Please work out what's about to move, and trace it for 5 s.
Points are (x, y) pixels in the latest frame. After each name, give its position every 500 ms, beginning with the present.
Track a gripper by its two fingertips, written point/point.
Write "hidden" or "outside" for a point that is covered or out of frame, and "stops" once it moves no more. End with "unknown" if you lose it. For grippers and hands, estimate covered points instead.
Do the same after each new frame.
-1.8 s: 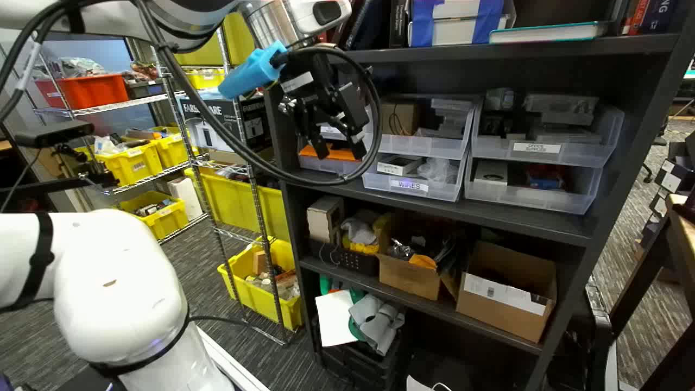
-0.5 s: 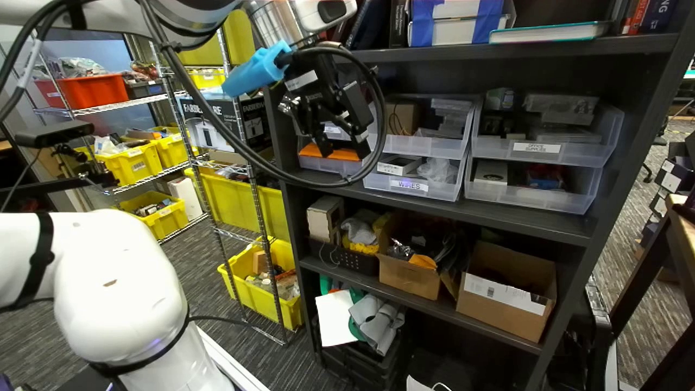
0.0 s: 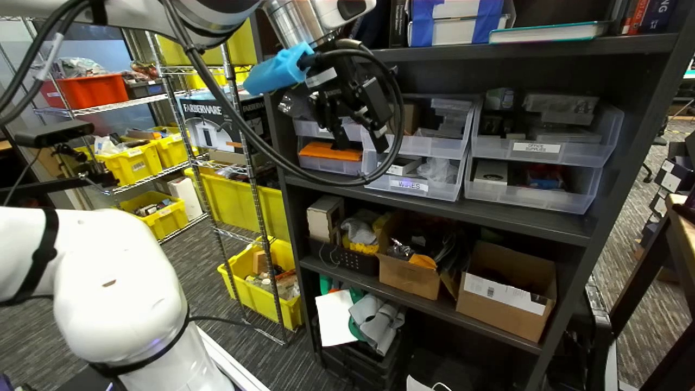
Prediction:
gripper: (384, 150)/(349, 148) (416, 137)/(379, 135) (452, 110)/(413, 106) (482, 75)/(441, 71) (512, 51)/(470, 46) (541, 17)/(495, 17) (575, 1)/(523, 4) (592, 13)/(539, 11) (598, 25)/(547, 19) (609, 5)/(556, 3) (612, 4)/outside

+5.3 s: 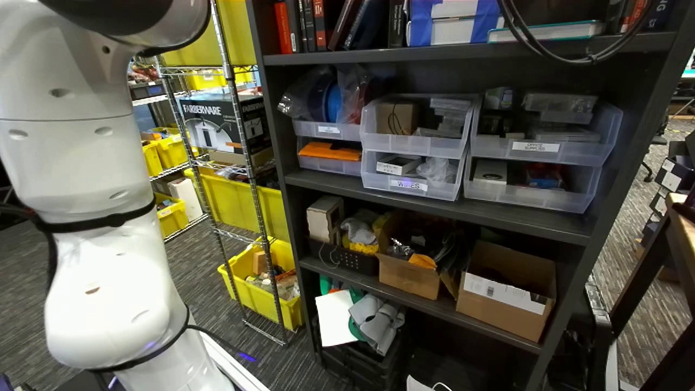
gripper: (610, 14)/(559, 7) (610, 21)/(560, 11) (611, 20)/(561, 10) (612, 20)/(562, 10) (602, 19)/(555, 8) (600, 19)/(554, 7) (598, 13)/(552, 2) (595, 13)/(549, 2) (595, 6)/outside (598, 6)/outside (605, 13)/(555, 6)

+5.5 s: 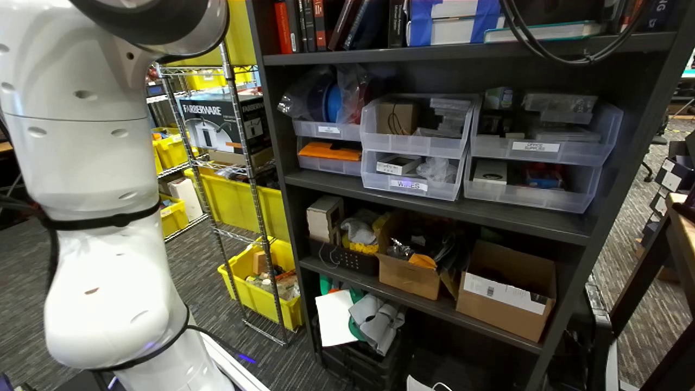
gripper: (604, 16)/(555, 8) (602, 22)/(553, 14) (597, 23)/(550, 14) (594, 22)/(548, 13) (593, 23)/(551, 14) (588, 25)/(558, 18) (588, 21)/(568, 16) (587, 17)/(578, 15) (586, 15)/(583, 14) (587, 13)/(559, 7) outside

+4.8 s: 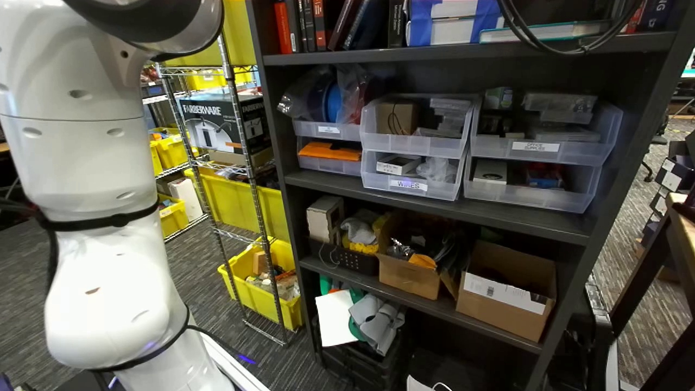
gripper: (599, 3)/outside outside (630, 1)/outside (607, 13)/outside (592, 23)/outside (574, 23)/outside (580, 20)/outside (586, 19)/outside (582, 22)/outside stops

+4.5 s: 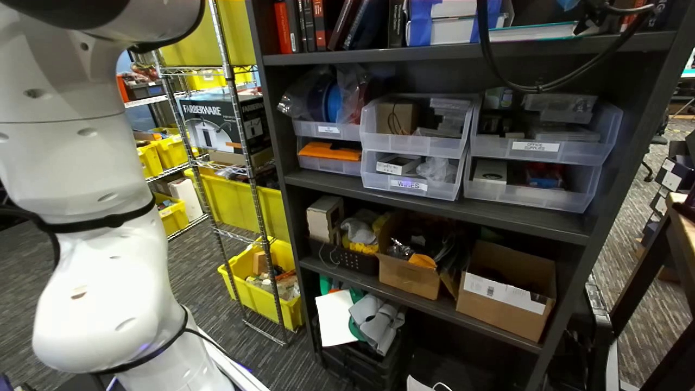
gripper: (581, 26)/outside (581, 26)/outside (581, 26)/outside (581, 27)/outside (581, 26)/outside (580, 30)/outside (574, 19)/outside outside outside outside outside

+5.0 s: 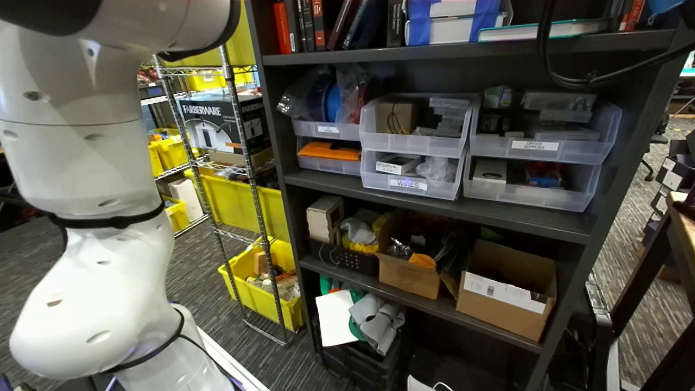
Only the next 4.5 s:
gripper: outside (649, 13)/outside (612, 14)/outside (578, 9)/outside (570, 2)/outside (580, 10)/outside (592, 2)/outside (597, 11)/outside (609, 12)/outside (609, 24)/outside

